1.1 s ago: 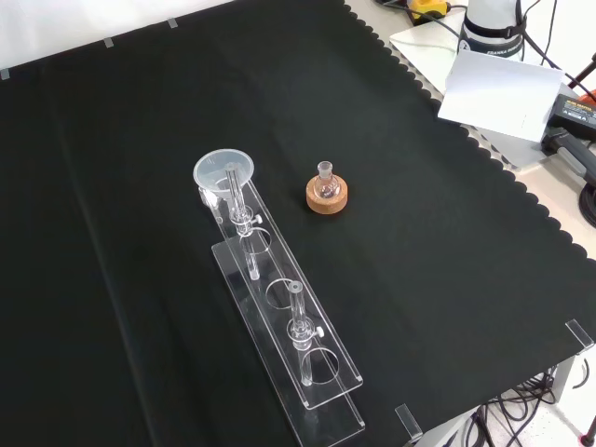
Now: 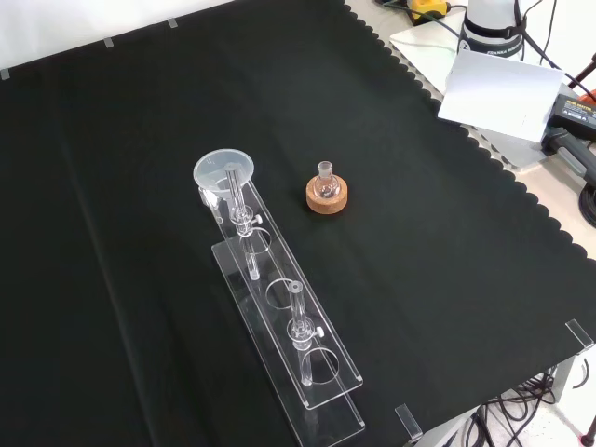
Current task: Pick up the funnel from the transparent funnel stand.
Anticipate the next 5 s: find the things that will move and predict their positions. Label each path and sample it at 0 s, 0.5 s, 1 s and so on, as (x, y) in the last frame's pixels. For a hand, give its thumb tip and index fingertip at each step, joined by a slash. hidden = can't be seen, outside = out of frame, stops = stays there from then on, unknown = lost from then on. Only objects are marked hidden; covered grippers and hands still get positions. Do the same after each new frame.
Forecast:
five-fingered robot hand: outside outside outside (264, 72)/(182, 56) (282, 115)/(187, 104) (280, 159)/(181, 158) (278, 175)/(182, 180) (278, 179)/(182, 186) (275, 183)/(184, 194) (271, 183)/(185, 197) (267, 185)/(186, 197)

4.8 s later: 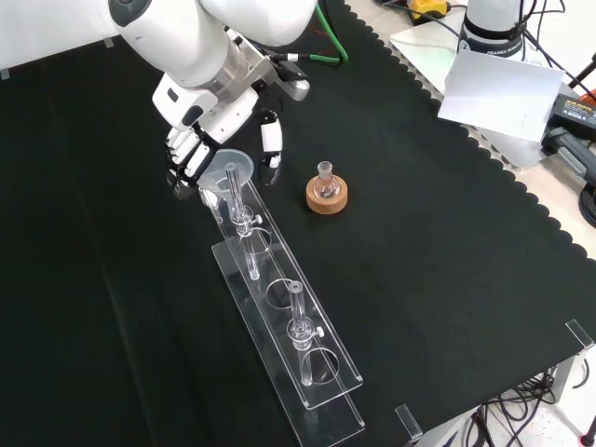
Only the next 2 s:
translucent plastic funnel: (224, 176) (228, 175) (237, 144) (246, 112) (254, 81)
five-fingered robot hand: (267, 183)/(184, 197) (265, 186)/(187, 198) (275, 159)/(199, 164) (285, 131)/(210, 130) (295, 103)/(222, 96)

